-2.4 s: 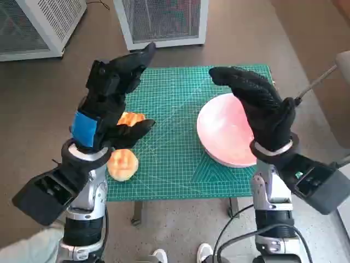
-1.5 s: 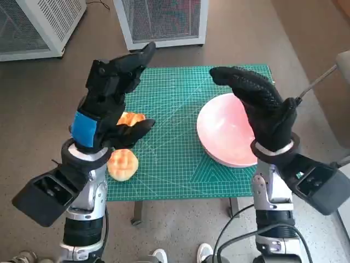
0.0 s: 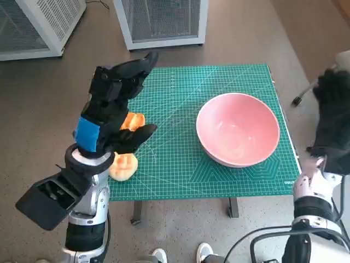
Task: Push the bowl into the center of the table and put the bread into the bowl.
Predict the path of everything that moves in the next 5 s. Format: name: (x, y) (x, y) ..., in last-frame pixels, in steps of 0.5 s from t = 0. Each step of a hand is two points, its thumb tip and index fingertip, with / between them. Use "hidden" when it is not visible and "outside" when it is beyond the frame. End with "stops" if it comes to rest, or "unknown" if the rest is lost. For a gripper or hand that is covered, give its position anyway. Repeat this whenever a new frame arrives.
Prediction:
pink bowl: (238, 130) (233, 131) (227, 132) (220, 133) (205, 135) (193, 136) (188, 136) stops
left robot hand: (156, 127)/(157, 53) (154, 129)/(154, 56) (151, 130)/(151, 58) (148, 132)/(147, 60) (141, 133)/(139, 63) (136, 134)/(133, 65) (133, 134)/(130, 66) (132, 132)/(126, 66) (132, 130)/(125, 66) (136, 127)/(132, 63) (130, 129)/(128, 66)
right robot hand: (348, 82)/(327, 71) (329, 90)/(307, 81) (311, 99)/(287, 92) (293, 104)/(267, 99) (275, 96)/(249, 92) (260, 91)/(235, 89) (264, 89)/(231, 83) (288, 86)/(235, 69) (309, 89)/(237, 63) (315, 112)/(234, 80) (320, 112)/(238, 79)

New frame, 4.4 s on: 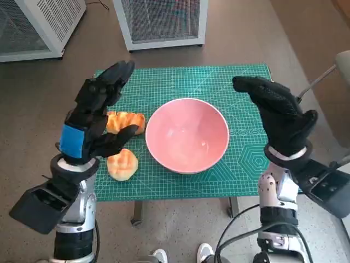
long golden bread loaf: (125, 123) (125, 123) (125, 123) (125, 123) (125, 123) hidden (127, 122) (123, 119) (128, 86) (156, 96) (184, 119)
left robot hand: (137, 127)/(133, 62) (131, 128)/(129, 66) (123, 126)/(125, 69) (119, 123)/(125, 77) (123, 129)/(129, 92) (124, 133)/(130, 102) (128, 134)/(135, 107) (125, 131)/(133, 106) (128, 102)/(137, 72) (149, 108)/(166, 81) (171, 125)/(196, 102)
right robot hand: (314, 112)/(234, 81) (319, 112)/(237, 80) (322, 112)/(239, 80) (321, 113)/(238, 80) (319, 112)/(237, 79) (320, 114)/(239, 80) (319, 116)/(239, 82) (320, 118)/(240, 84) (317, 117)/(237, 84) (314, 118)/(234, 86) (312, 120)/(231, 89)

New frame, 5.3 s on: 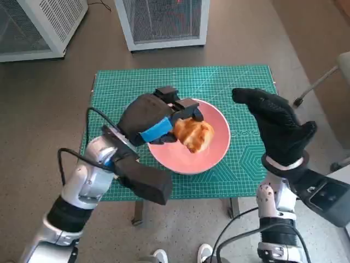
long golden bread loaf: (190, 133) (188, 138) (189, 136) (180, 143) (180, 143) (180, 144) stops
round bread bun: (123, 164) (123, 164) (123, 164) (123, 164) (123, 164) (123, 164) (123, 164) (123, 164) (122, 160) (118, 160) (114, 132)
left robot hand: (177, 139)/(202, 119) (174, 148)/(204, 116) (164, 159)/(194, 113) (129, 169)/(153, 113) (110, 183)/(132, 126) (108, 188)/(128, 132) (115, 185)/(133, 135) (125, 180)/(139, 138) (125, 175)/(139, 143) (120, 175)/(135, 152) (120, 150)/(132, 121)

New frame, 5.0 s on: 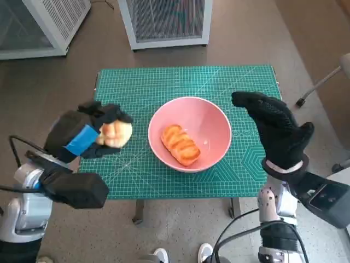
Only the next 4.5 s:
round bread bun: (114, 132) (151, 123) (185, 125) (194, 132) (196, 134) (198, 135) (195, 131) stops
left robot hand: (120, 150)/(132, 121) (154, 141)/(172, 113) (183, 143)/(206, 116) (190, 149)/(215, 122) (189, 152)/(214, 118) (188, 149)/(206, 104) (185, 142)/(198, 84) (177, 138)/(185, 69) (166, 135)/(170, 59) (155, 133)/(155, 48)
right robot hand: (311, 124)/(232, 96) (310, 125)/(232, 97) (309, 126)/(231, 98) (310, 129)/(232, 100) (310, 129)/(233, 100) (309, 128)/(232, 99) (314, 122)/(234, 91) (318, 113)/(236, 80) (319, 104)/(235, 69) (319, 95)/(235, 57)

